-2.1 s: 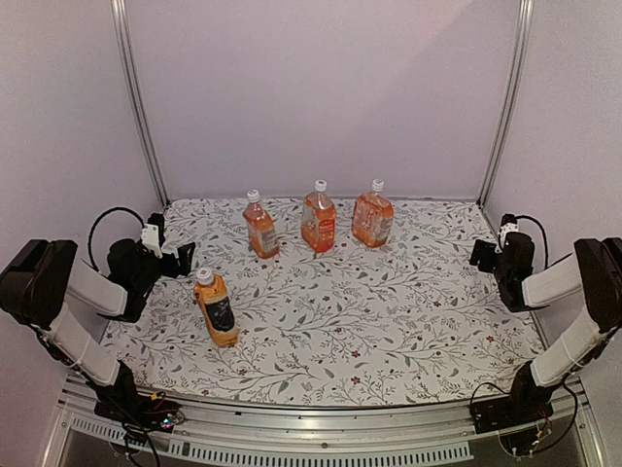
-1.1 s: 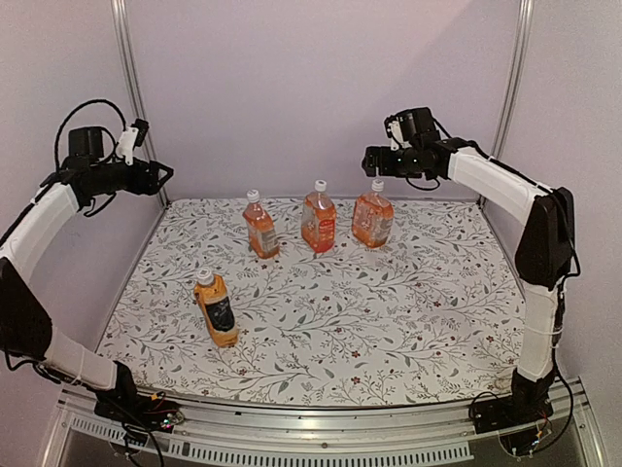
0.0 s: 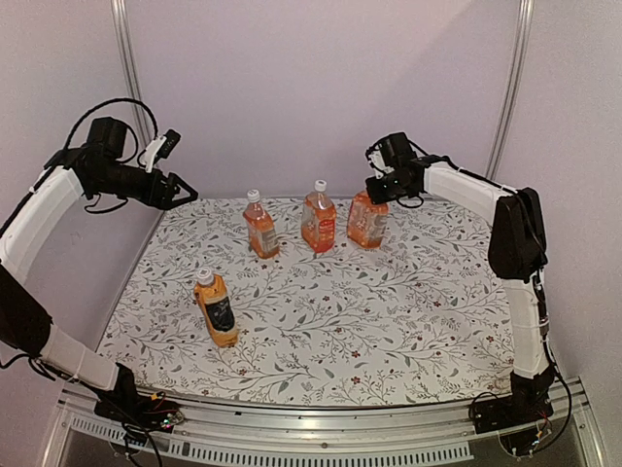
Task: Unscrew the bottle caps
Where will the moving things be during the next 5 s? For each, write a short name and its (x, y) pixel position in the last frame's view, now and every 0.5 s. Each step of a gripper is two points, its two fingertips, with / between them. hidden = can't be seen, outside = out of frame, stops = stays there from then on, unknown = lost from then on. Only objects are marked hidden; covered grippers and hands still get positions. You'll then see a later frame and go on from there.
large clear bottle with orange label: (367, 218) (377, 201) (354, 215) (329, 231) (316, 220) (298, 203) (286, 188) (285, 185) (285, 186) stops
white bottle cap: hidden (406, 142) (385, 155) (365, 165) (354, 158) (343, 156) (339, 163) (342, 166) (343, 169) (347, 172) (349, 175)
robot's left gripper: (178, 191)/(196, 197) (192, 180)/(204, 190) (267, 194)/(261, 244) (310, 195)/(311, 236) (310, 217)/(311, 233) (278, 172)/(286, 189) (277, 174)/(282, 193) (279, 171)/(284, 190) (280, 174)/(285, 192) stops
robot's right gripper: (373, 194)/(378, 193) (397, 176)/(402, 174) (373, 178)/(375, 172) (349, 198)/(352, 191) (347, 194)/(352, 183) (351, 179)/(375, 160) (338, 155)/(367, 155) (337, 164)/(351, 164) (331, 169)/(347, 167) (339, 176)/(354, 174) (344, 177)/(354, 176)

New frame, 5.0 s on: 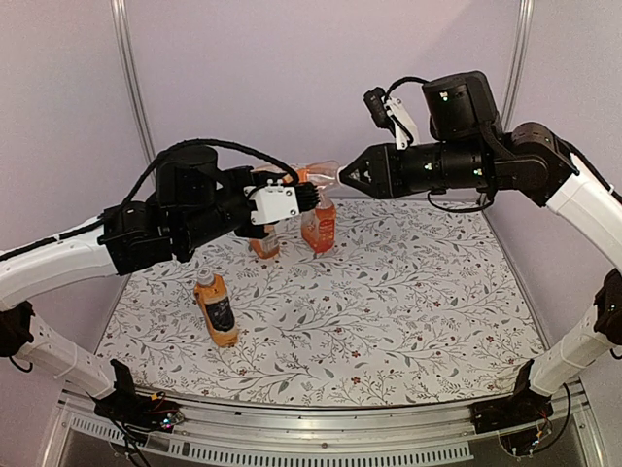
large clear bottle with orange label: (288, 189) (291, 225) (292, 265) (299, 243) (296, 224) (291, 218) (290, 216) (296, 252) (303, 259) (295, 228) (288, 210)
white bottle cap: (349, 175) (343, 209) (346, 245) (349, 220) (344, 199) (339, 192) (340, 190) (345, 218) (350, 219) (345, 197) (341, 186)
robot's left gripper: (282, 176)/(287, 195) (281, 210)/(282, 230) (281, 256)/(279, 276) (289, 237)/(290, 256) (283, 213)/(288, 231) (279, 207)/(284, 225) (279, 204)/(285, 222) (284, 242)/(285, 262) (289, 257)/(287, 277) (283, 213)/(288, 231) (279, 197)/(285, 216)
robot's right gripper: (344, 177)/(354, 176) (339, 213)/(346, 206) (343, 264)/(344, 238) (350, 227)/(380, 199) (358, 200)/(398, 197) (335, 186)/(369, 187) (335, 189)/(344, 189) (341, 230)/(345, 221) (352, 269)/(349, 224) (344, 206)/(382, 190) (339, 170)/(365, 173)

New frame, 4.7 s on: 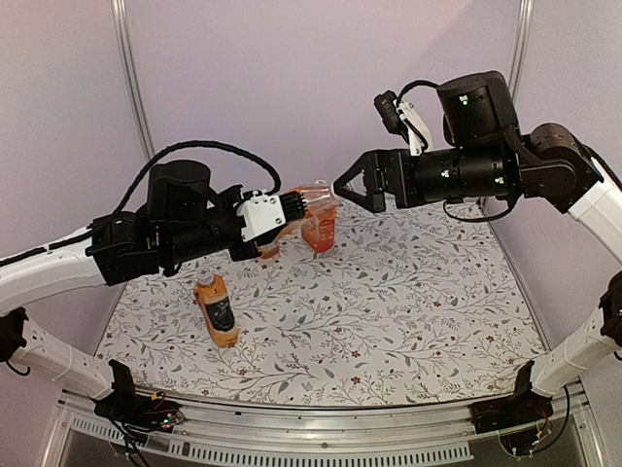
large clear bottle with orange label: (290, 213) (287, 207) (291, 221) (293, 274) (296, 284) (296, 271) (295, 262) (293, 253) (293, 279) (293, 298) (295, 278)
white bottle cap: (341, 188) (341, 186) (342, 199) (344, 251) (346, 259) (346, 245) (344, 239) (343, 233) (344, 260) (346, 280) (346, 258)
robot's left gripper: (280, 202)/(286, 221) (279, 196)/(285, 215) (280, 197)/(286, 216) (283, 268)/(281, 289) (285, 282)/(281, 302) (282, 233)/(286, 252) (280, 215)/(285, 234) (281, 219)/(285, 238) (284, 279)/(280, 299) (283, 288)/(278, 308) (282, 275)/(279, 295)
robot's right gripper: (337, 188)/(376, 184) (330, 178)/(355, 181) (336, 189)/(345, 190) (344, 271)/(346, 257) (346, 306)/(340, 252) (348, 215)/(381, 186) (333, 191)/(361, 192) (337, 205)/(345, 204) (346, 280)/(346, 266) (349, 291)/(345, 275) (352, 317)/(342, 247)

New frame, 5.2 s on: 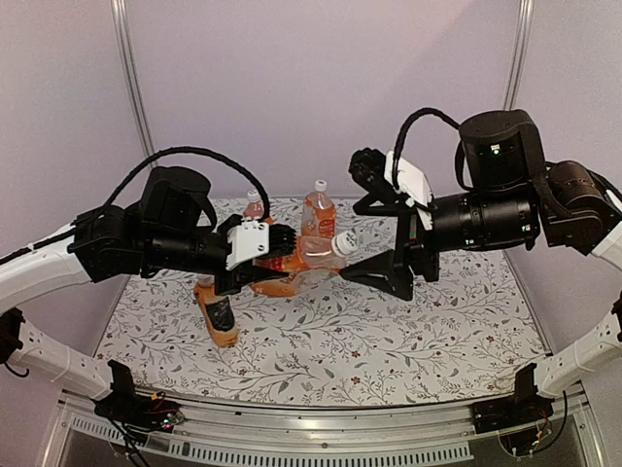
large clear bottle with orange label: (296, 265) (293, 236) (289, 237) (288, 252) (293, 235) (285, 200) (283, 191) (286, 206) (289, 248) (292, 255) (353, 239)
white bottle cap: (346, 242) (341, 210) (338, 214) (337, 242) hidden hidden hidden hidden hidden hidden hidden
robot's left gripper: (284, 255)/(285, 274) (281, 221)/(285, 240) (280, 220)/(285, 239) (278, 278)/(276, 297) (280, 253)/(282, 272) (260, 185)/(270, 200) (261, 185)/(270, 200) (262, 192)/(269, 209) (267, 236)/(266, 257) (271, 244)/(268, 264) (264, 204)/(273, 263)
robot's right gripper: (341, 272)/(355, 211) (334, 196)/(364, 192) (337, 207)/(341, 207) (354, 284)/(355, 274) (388, 246)/(394, 238) (374, 314)/(381, 310) (354, 343)/(371, 334) (335, 299)/(366, 278) (339, 205)/(336, 154) (292, 216)/(292, 199) (324, 193)/(331, 181)

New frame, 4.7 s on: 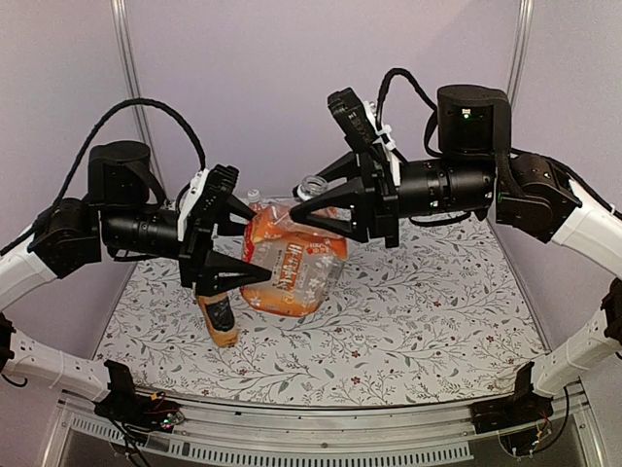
large clear bottle with orange label: (294, 256) (404, 223) (440, 223) (430, 232) stops
orange bottle with dark label: (216, 308) (216, 308) (216, 308) (216, 308) (216, 308) (216, 308) (216, 308) (216, 308) (216, 308) (214, 311) (218, 270)
robot's left gripper: (272, 227)/(269, 273) (240, 180)/(262, 232) (224, 174)/(251, 219) (225, 177)/(252, 222) (227, 177)/(253, 223) (227, 185)/(252, 231) (173, 204)/(204, 231) (131, 239)/(159, 237) (139, 253)/(165, 249) (140, 250)/(166, 248) (165, 246)/(182, 265)
robot's right gripper: (294, 212)/(295, 196) (417, 158)/(429, 154) (440, 191)/(450, 191) (429, 200)/(439, 200) (417, 207)/(445, 206) (422, 197)/(456, 195) (398, 169)/(432, 162) (253, 246)/(283, 218) (195, 282)/(219, 256) (202, 280)/(208, 273) (217, 262)/(225, 255)

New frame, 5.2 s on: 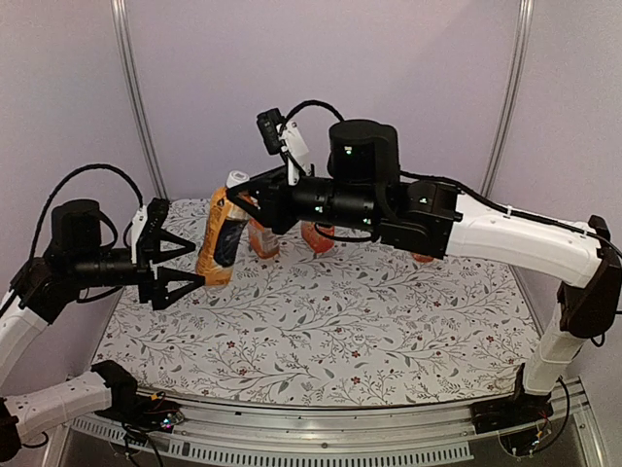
orange bottle with dark label: (223, 232) (225, 223) (223, 222) (211, 209) (209, 199) (209, 198) (211, 214) (225, 284) (227, 277) (220, 228) (218, 214)
robot's left gripper: (194, 248)/(204, 280) (221, 237)/(229, 264) (224, 238)/(229, 253) (201, 201)/(208, 220) (198, 187)/(204, 204) (199, 187)/(205, 204) (198, 202)/(204, 219) (218, 292)/(217, 310) (219, 286)/(218, 303) (205, 224)/(212, 239) (200, 208)/(207, 223)
robot's right gripper: (231, 195)/(240, 190) (235, 185)/(244, 181) (234, 187)/(249, 182) (264, 179)/(300, 176) (256, 209)/(273, 209) (255, 211)/(271, 211) (255, 221)/(263, 219) (267, 287)/(266, 271) (277, 304)/(274, 236) (263, 211)/(301, 201) (257, 192)/(276, 197)

